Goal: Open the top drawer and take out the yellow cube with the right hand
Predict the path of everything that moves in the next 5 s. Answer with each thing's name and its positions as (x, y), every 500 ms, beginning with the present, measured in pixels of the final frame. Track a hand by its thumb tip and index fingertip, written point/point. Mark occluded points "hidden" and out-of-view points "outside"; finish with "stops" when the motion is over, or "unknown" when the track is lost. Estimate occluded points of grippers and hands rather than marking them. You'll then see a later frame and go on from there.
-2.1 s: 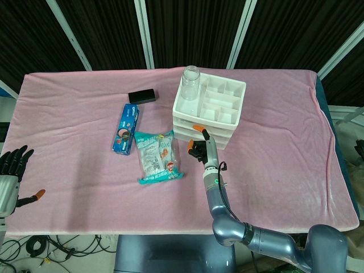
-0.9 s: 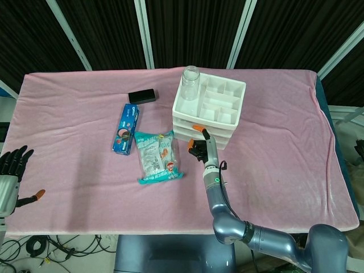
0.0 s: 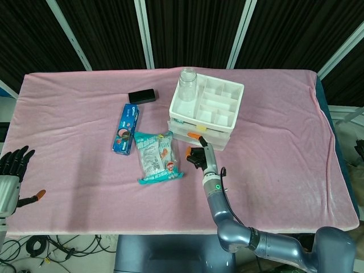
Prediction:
yellow cube: (201, 126) (203, 126) (203, 126) (203, 126) (203, 126) (201, 130) (198, 136) (197, 143) stops
clear plastic drawer: (204, 117) (205, 118) (205, 118) (205, 118) (205, 118) (204, 121) (202, 128) (201, 134) stops
teal binder clip: (179, 119) (181, 121) (181, 121) (181, 121) (181, 121) (179, 124) (176, 130) (173, 138) (175, 142) stops
right robot hand: (189, 148)/(189, 134) (188, 158)/(184, 147) (191, 155)/(187, 139) (208, 144)/(205, 127) (210, 146)/(208, 130) (207, 150)/(203, 138) (204, 157)/(200, 147) (204, 163)/(198, 153) (201, 167)/(200, 144) (196, 165)/(194, 135) (209, 149)/(200, 120)

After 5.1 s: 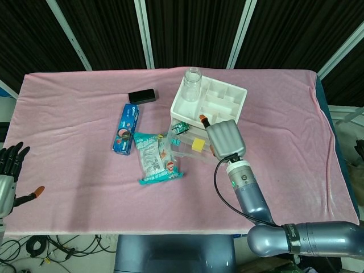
yellow cube: (198, 145) (198, 145) (198, 145) (198, 145) (195, 148) (194, 149) (194, 150) (212, 145) (245, 159) (257, 172) (255, 176)
right robot hand: (211, 146)/(201, 117) (205, 151)/(195, 133) (204, 151)/(196, 134) (203, 151)/(196, 133) (198, 155)/(191, 138) (197, 156)/(189, 140) (197, 156)/(189, 140) (216, 152)/(208, 136) (249, 165)/(242, 149) (261, 177)/(255, 163) (258, 182)/(254, 168)

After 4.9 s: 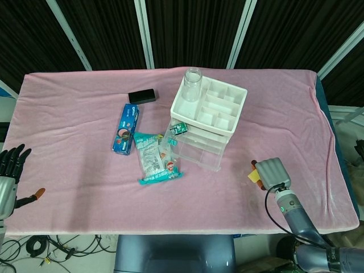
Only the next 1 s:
right robot hand: (258, 181)/(254, 168) (258, 184)/(254, 171) (264, 187)/(254, 156)

